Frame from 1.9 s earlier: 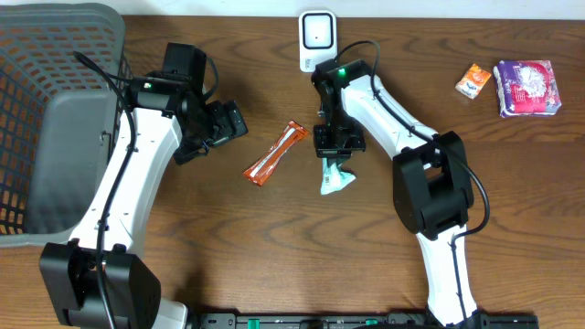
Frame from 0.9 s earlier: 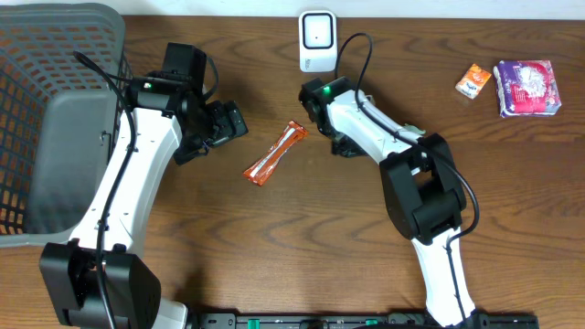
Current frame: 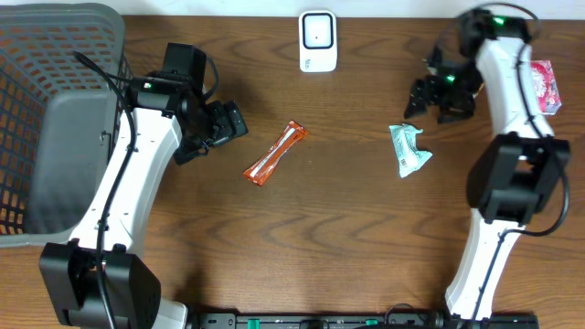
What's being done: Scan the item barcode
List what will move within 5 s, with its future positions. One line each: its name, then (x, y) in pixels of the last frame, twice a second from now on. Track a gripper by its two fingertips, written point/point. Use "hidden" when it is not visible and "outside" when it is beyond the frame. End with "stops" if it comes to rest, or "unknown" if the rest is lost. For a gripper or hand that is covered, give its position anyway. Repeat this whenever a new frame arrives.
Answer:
teal packet: (408, 151) (403, 149) (401, 148) (390, 154) (371, 157) stops
right gripper: (406, 116)/(441, 122) (401, 129)/(421, 132) (398, 141)/(405, 141) (378, 153)/(385, 149) (347, 167)/(365, 149) (347, 157)/(373, 142) (358, 137)/(390, 136) (360, 139)/(393, 140) (356, 156)/(386, 151) (356, 162)/(378, 154) (353, 168)/(365, 156)

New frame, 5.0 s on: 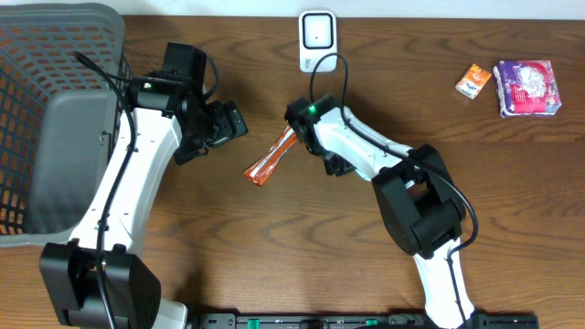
teal packet: (367, 157) (360, 158) (334, 160) (318, 170) (318, 170) (318, 170) (318, 170) (318, 171) (319, 172) (316, 160) (336, 138)
right gripper: (353, 168)/(366, 155) (351, 164)/(358, 159) (337, 160)/(343, 161) (335, 163)/(342, 165) (359, 163)/(364, 165) (351, 157)/(355, 160) (333, 156)/(352, 153) (309, 168)/(329, 163) (312, 177)/(324, 173) (314, 160)/(321, 161) (334, 136)/(344, 143)

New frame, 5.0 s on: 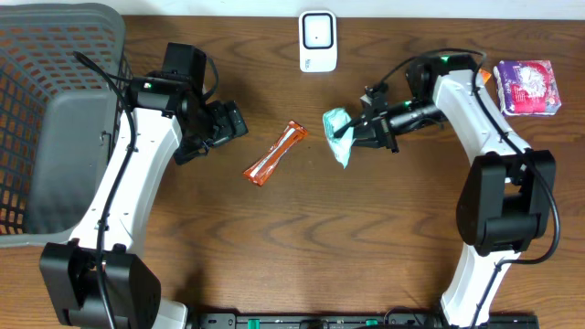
teal packet: (338, 136) (330, 115) (323, 73) (323, 22) hidden hidden hidden (491, 87) stops
right gripper: (335, 134)/(346, 142) (327, 117)/(337, 122) (321, 74)/(330, 77) (322, 23)/(331, 24) (391, 42)/(399, 44) (450, 68)/(466, 72) (418, 82)/(454, 91) (317, 101)/(350, 111) (290, 125)/(318, 139) (273, 145)/(294, 159) (280, 152)/(292, 160)

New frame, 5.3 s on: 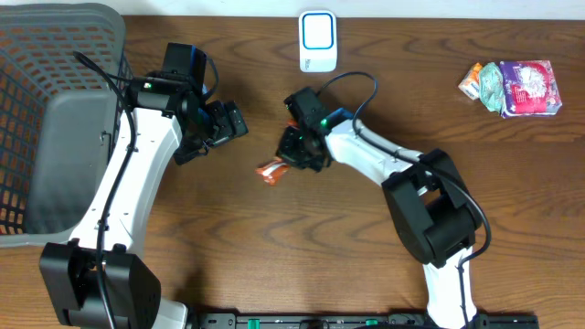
red-orange snack bar: (285, 153) (373, 153) (375, 154) (375, 154) (375, 154) (376, 154) (379, 155) hidden hidden (398, 152) (377, 152)
right gripper: (284, 156)/(291, 160) (367, 147)/(375, 144) (359, 157)/(382, 146) (348, 152)/(377, 145) (347, 149)/(380, 143) (360, 152)/(387, 147) (372, 159)/(386, 155) (380, 159)/(386, 154) (380, 159)/(386, 153) (392, 155)/(398, 150) (370, 151)/(377, 148)

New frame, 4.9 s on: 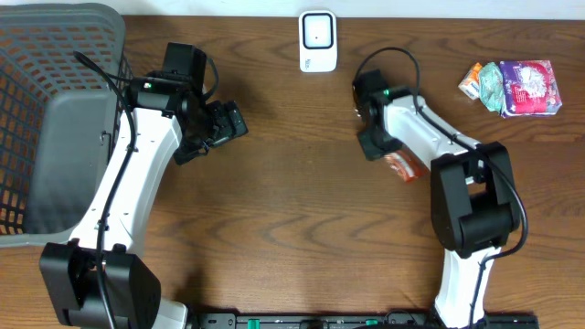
red-orange snack bar: (390, 153) (324, 151) (347, 158) (355, 160) (355, 160) (353, 155) (319, 32) (316, 26) (358, 33) (400, 41) (434, 47)
right gripper: (383, 153)/(390, 148) (316, 143)/(322, 145) (348, 140)/(356, 147) (362, 138)/(383, 146) (348, 156)/(378, 155) (347, 162)/(356, 162) (316, 35)/(324, 36) (313, 30)/(320, 31) (371, 45)/(388, 49) (430, 60)/(457, 66) (483, 73)/(517, 84)

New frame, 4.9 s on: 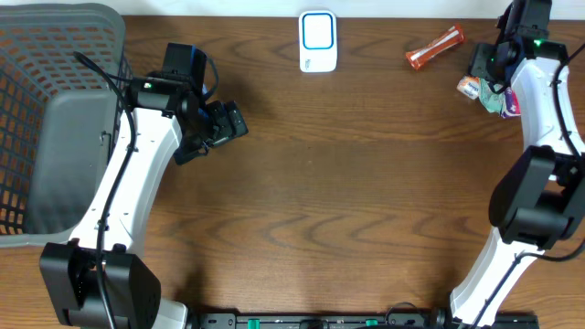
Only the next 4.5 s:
right gripper: (477, 71)/(512, 80) (505, 80)/(539, 97) (412, 164)/(413, 187) (409, 182)/(411, 204) (406, 177)/(408, 199) (405, 176)/(448, 167) (410, 186)/(464, 181) (416, 187)/(470, 183) stops

